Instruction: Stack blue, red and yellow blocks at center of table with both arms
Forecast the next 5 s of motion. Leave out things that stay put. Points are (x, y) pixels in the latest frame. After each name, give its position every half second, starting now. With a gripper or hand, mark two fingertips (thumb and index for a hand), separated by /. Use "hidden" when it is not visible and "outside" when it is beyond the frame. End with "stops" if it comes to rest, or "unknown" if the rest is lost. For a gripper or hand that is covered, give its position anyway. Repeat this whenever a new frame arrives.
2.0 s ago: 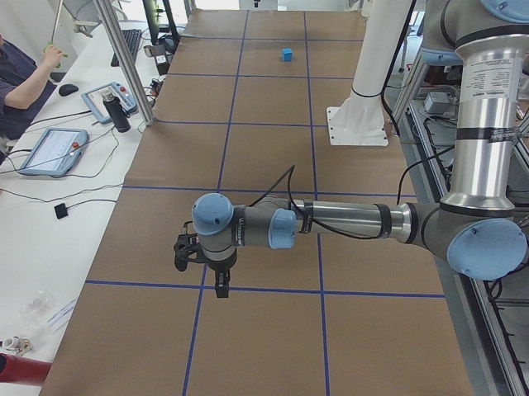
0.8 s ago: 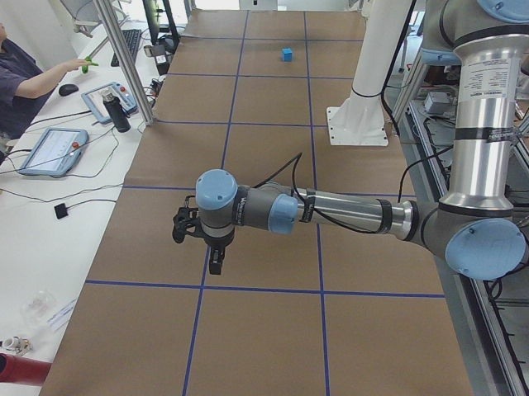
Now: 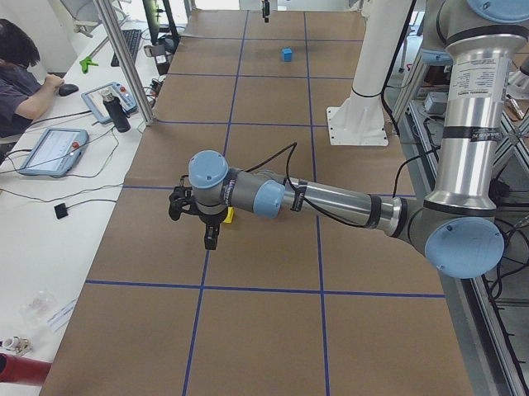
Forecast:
blue block: (287, 54) (287, 54) (287, 54) (287, 54) (286, 54) (285, 54) (281, 55) (256, 60) (238, 69) (238, 91) (239, 110)
robot's right gripper: (267, 23)/(264, 19) (276, 39)/(274, 33) (282, 47)/(278, 40) (288, 53)/(284, 46) (290, 56)/(286, 49) (290, 58)/(286, 51) (286, 57)/(284, 53) (262, 58)/(261, 54) (236, 74)/(235, 68) (236, 103)/(236, 96) (241, 116)/(241, 110)

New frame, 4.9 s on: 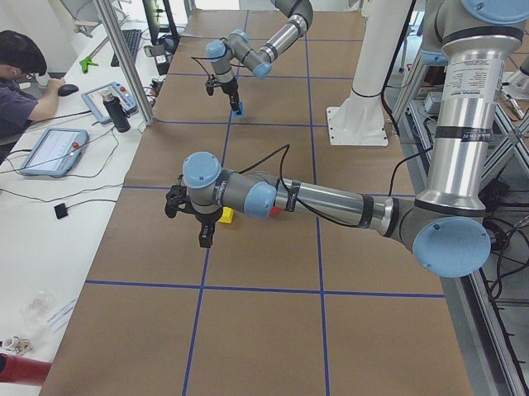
blue block: (238, 109) (241, 114) (242, 117) stops
human hand on the right: (60, 80)/(64, 81) (60, 80)/(64, 81) (60, 80)/(64, 81) (60, 80)/(64, 81) (60, 80)/(64, 81) (60, 80)/(64, 81) (60, 80)/(64, 81) (49, 79)/(52, 77) (40, 78)/(42, 74) stops
robot's left gripper: (209, 243)/(215, 217) (208, 242)/(215, 216) (208, 242)/(215, 216) (208, 243)/(214, 216) (207, 242)/(213, 215) (213, 216)/(215, 192) (247, 195)/(243, 176) (271, 199)/(263, 181) (277, 205)/(270, 189) (276, 208)/(269, 192) (274, 210)/(268, 193)
robot's right gripper: (241, 115)/(240, 109) (243, 120)/(243, 113) (244, 122)/(245, 116) (245, 124)/(245, 116) (241, 122)/(242, 111) (234, 99)/(237, 89) (233, 79)/(234, 70) (232, 71)/(232, 62) stops

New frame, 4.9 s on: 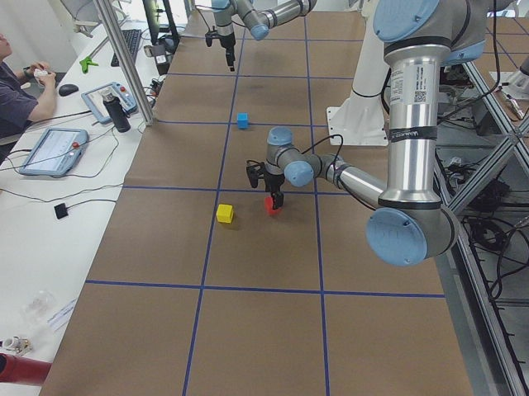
red block: (273, 205) (273, 204) (273, 203) (264, 180) (249, 142) (238, 113) stops
human hand on the right: (41, 79)/(41, 74) (41, 79)/(43, 73) (42, 78)/(45, 72) (43, 78)/(48, 72) (45, 78)/(50, 72) (46, 77)/(52, 72) (46, 77)/(51, 72) (46, 77)/(51, 71) (39, 72)/(43, 66) (30, 67)/(34, 60) (14, 59)/(15, 52)
human hand on the left: (42, 71)/(50, 68) (42, 71)/(50, 68) (41, 72)/(50, 68) outside outside outside outside (46, 73)/(55, 69) (46, 75)/(54, 72) (45, 78)/(52, 75) (45, 82)/(53, 79)
robot's left gripper: (274, 209)/(268, 193) (274, 212)/(268, 195) (273, 211)/(269, 200) (269, 193)/(265, 183) (249, 135)/(247, 127) (236, 118)/(237, 111) (237, 116)/(238, 109) stops
robot's right gripper: (234, 72)/(234, 63) (234, 73)/(235, 64) (235, 73)/(235, 64) (235, 73)/(235, 64) (234, 71)/(234, 62) (229, 53)/(229, 44) (229, 43)/(229, 35) stops

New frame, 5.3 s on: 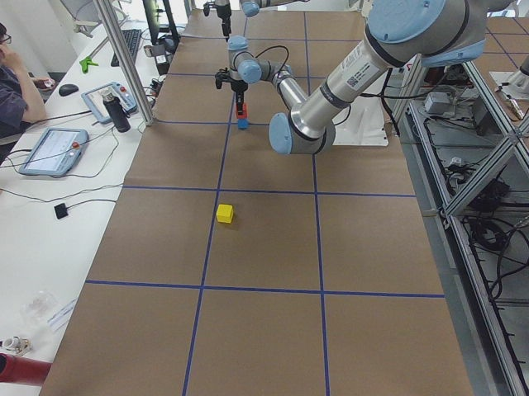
yellow block: (225, 214) (225, 214) (225, 214) (225, 214) (225, 214) (225, 214) (225, 214) (225, 214) (225, 213) (225, 197) (226, 181)
human hand on the right: (4, 54)/(2, 46) (27, 71)/(24, 67) (38, 77)/(36, 74) (43, 78)/(45, 74) (46, 78)/(51, 73) stops
human hand on the left: (45, 85)/(53, 82) (40, 81)/(48, 78) (32, 74)/(37, 69) (22, 66)/(24, 58) (17, 61)/(18, 52) (27, 65)/(33, 59) outside outside outside outside outside
robot's left gripper: (241, 116)/(241, 109) (243, 116)/(244, 104) (238, 110)/(239, 98) (218, 131)/(222, 117) (214, 187)/(221, 170) (211, 214)/(217, 196) (211, 219)/(216, 200) (217, 218)/(223, 200) (221, 223)/(227, 206) (222, 218)/(226, 205) (225, 199)/(228, 189)

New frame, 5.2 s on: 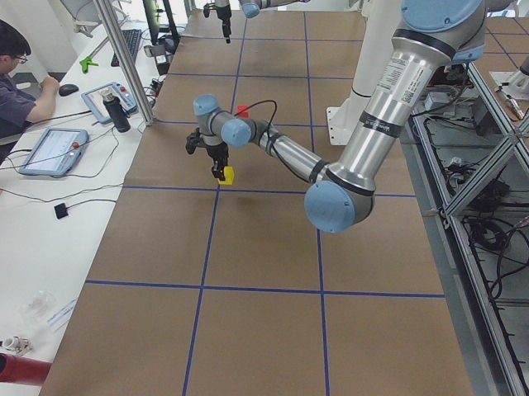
yellow block: (226, 175) (228, 121) (239, 101) (244, 96) (243, 99) (243, 102) stops
robot's left gripper: (223, 178)/(226, 169) (226, 126)/(227, 118) (240, 97)/(239, 90) (244, 103)/(244, 96) (244, 106)/(244, 99) (242, 107)/(242, 100) (241, 108)/(241, 101) (241, 108)/(241, 98) (237, 103)/(237, 90) (234, 126)/(237, 111) (224, 184)/(230, 167)
robot's right gripper: (229, 44)/(230, 36) (229, 44)/(230, 36) (230, 44)/(231, 36) (230, 45)/(231, 37) (231, 45)/(231, 37) (231, 45)/(231, 37) (231, 45)/(231, 37) (231, 45)/(231, 37) (230, 44)/(231, 36) (228, 38)/(229, 30) (229, 33)/(230, 24)

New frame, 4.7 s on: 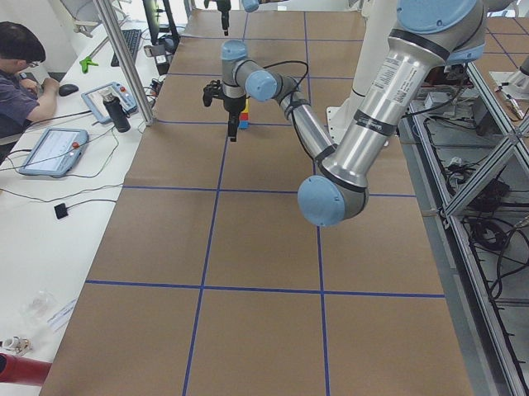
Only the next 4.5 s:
robot's left gripper: (233, 143)/(236, 128) (218, 206)/(227, 187) (211, 263)/(221, 239) (208, 286)/(217, 260) (207, 288)/(216, 261) (212, 287)/(219, 257) (216, 282)/(223, 254) (219, 286)/(226, 257) stops
robot's right gripper: (228, 37)/(228, 29) (230, 31)/(231, 22) (238, 25)/(240, 18) (243, 15)/(245, 10) (246, 7)/(248, 3) (247, 7)/(249, 2) (248, 7)/(250, 2) (248, 6)/(250, 1) (251, 7)/(253, 2) (253, 8)/(255, 3)

